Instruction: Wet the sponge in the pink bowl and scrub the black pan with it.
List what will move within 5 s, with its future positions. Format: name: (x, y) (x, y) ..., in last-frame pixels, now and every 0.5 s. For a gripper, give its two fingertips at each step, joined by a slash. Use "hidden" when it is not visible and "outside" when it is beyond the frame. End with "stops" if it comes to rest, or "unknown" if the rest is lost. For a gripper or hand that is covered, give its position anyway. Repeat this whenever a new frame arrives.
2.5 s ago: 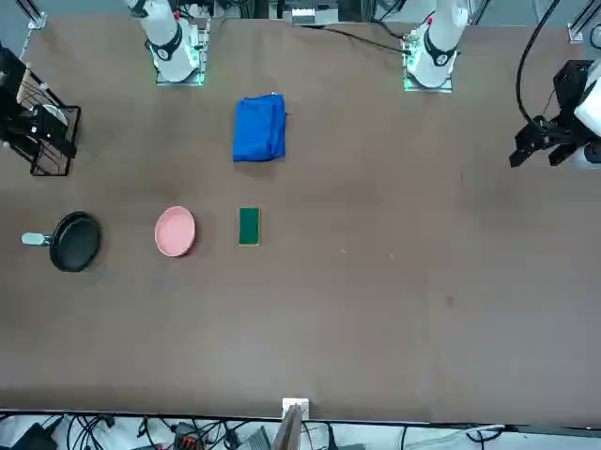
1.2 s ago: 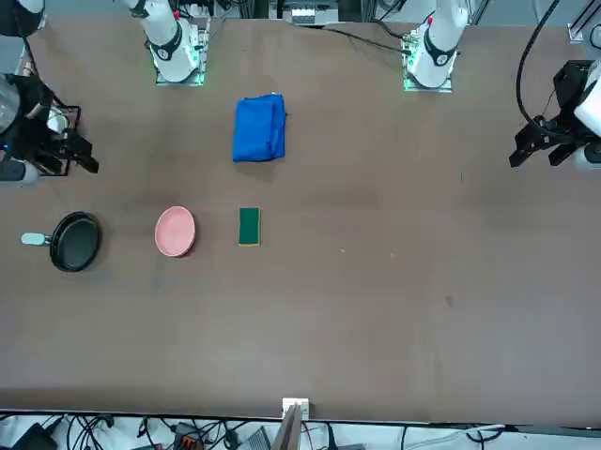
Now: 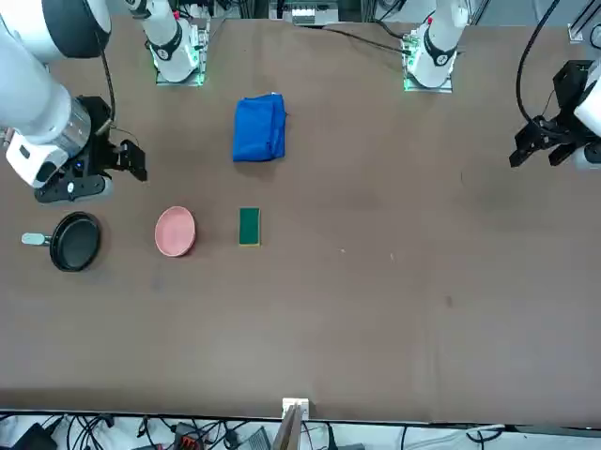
left gripper: (144, 180)/(107, 181) (174, 191)/(140, 191) (202, 201)/(171, 201) (226, 211)/(198, 211) (247, 211)/(222, 212) (257, 214)/(234, 216) (260, 221)/(237, 222) stops

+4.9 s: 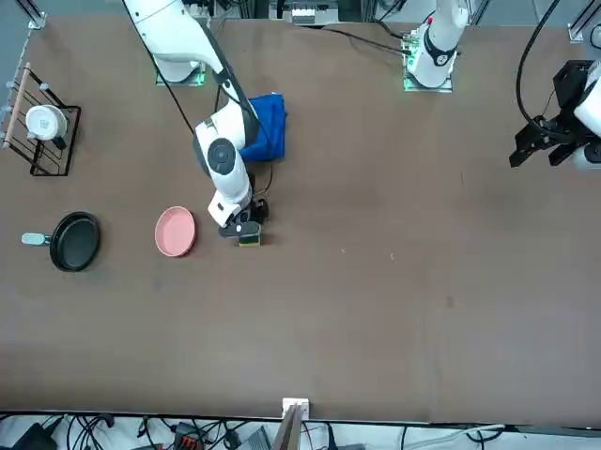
green and yellow sponge: (249, 227) (249, 227) (250, 227) (246, 226) (215, 222) (185, 218) (177, 216) (173, 216) (172, 220) (174, 223) (175, 227)
left gripper: (263, 224)/(239, 225) (263, 226)/(239, 226) (258, 226)/(244, 226) (251, 225)/(241, 225) (221, 220)/(211, 220) (190, 214)/(180, 213) (181, 213)/(173, 210) (176, 214)/(170, 209) (175, 220)/(170, 214) (177, 223)/(172, 218) (178, 226)/(174, 221)

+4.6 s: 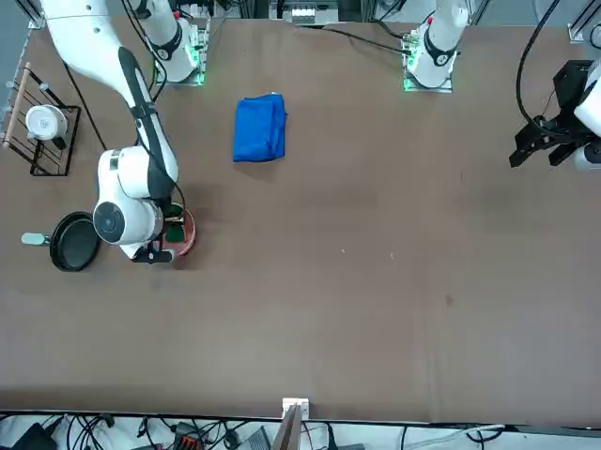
green and yellow sponge: (175, 224) (176, 228) (177, 230) (177, 231) (175, 233) (170, 228) (167, 222) (167, 221) (153, 222) (107, 222) (61, 221)
left gripper: (177, 224)/(173, 218) (178, 227)/(174, 221) (179, 229)/(175, 223) (179, 230)/(175, 224) (177, 232)/(173, 226) (173, 229)/(169, 223) (171, 224)/(166, 218) (171, 224)/(166, 219) (156, 225)/(152, 219) (109, 224)/(107, 218) (62, 222)/(62, 216)

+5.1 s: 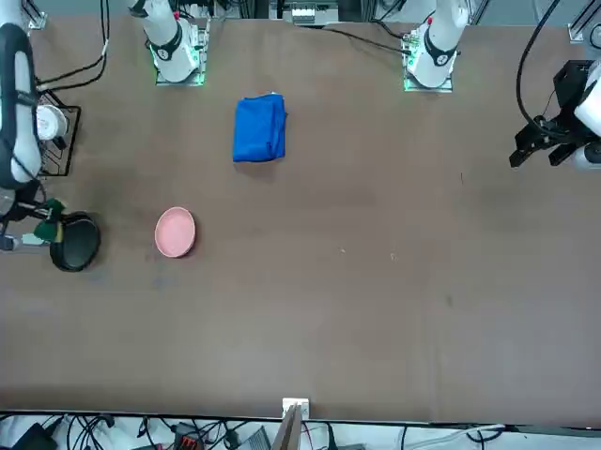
green and yellow sponge: (50, 221) (56, 229) (66, 235) (68, 236) (69, 240) (73, 244) (79, 243) (76, 233) (69, 229) (67, 232) (70, 238)
left gripper: (51, 222)/(51, 216) (57, 230)/(57, 223) (65, 235)/(65, 229) (67, 237)/(67, 231) (68, 240)/(68, 235) (73, 244)/(73, 238) (80, 243)/(80, 237) (75, 233)/(75, 227) (68, 228)/(68, 223) (65, 232)/(65, 226) (70, 238)/(70, 233)

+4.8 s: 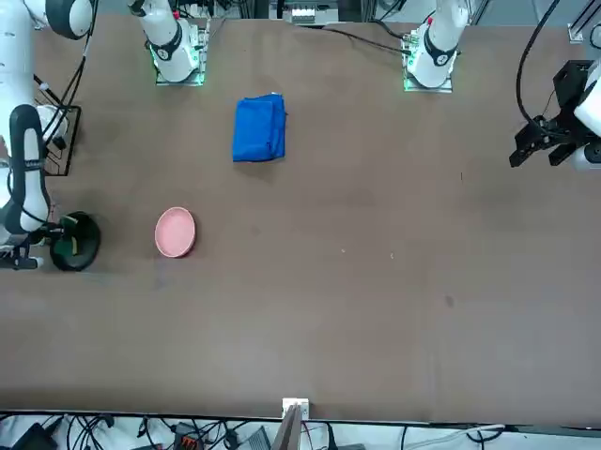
green and yellow sponge: (67, 235) (74, 242) (79, 238) (75, 229) (65, 229) (65, 235) (75, 242) (76, 234) (70, 231) (61, 232) (67, 231)
left gripper: (66, 235)/(66, 230) (74, 242)/(74, 236) (79, 239)/(79, 233) (74, 229)/(74, 224) (64, 228)/(64, 222) (65, 235)/(65, 230) (76, 242)/(76, 236) (75, 234)/(75, 229) (69, 231)/(69, 225) (61, 230)/(61, 224) (69, 228)/(68, 221)

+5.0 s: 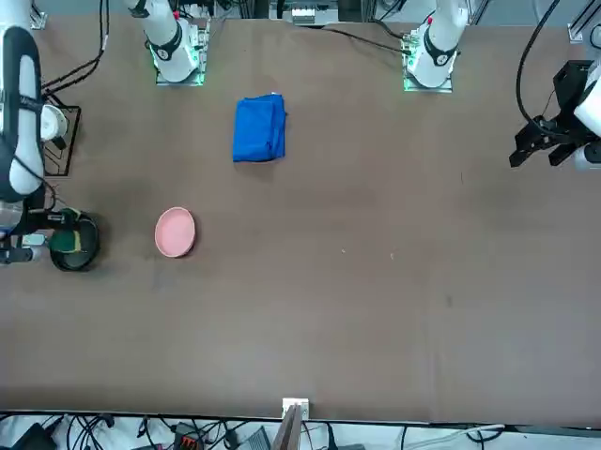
green and yellow sponge: (67, 231) (85, 232) (112, 232) (146, 230) (196, 229) (237, 227) (253, 226) stops
left gripper: (69, 228)/(68, 221) (87, 228)/(85, 221) (116, 228)/(111, 222) (149, 227)/(143, 222) (201, 225)/(192, 223) (241, 224)/(232, 224) (258, 224)/(248, 225) (264, 224)/(243, 225) (271, 225)/(246, 225) (232, 218)/(203, 217) (180, 202)/(146, 201)

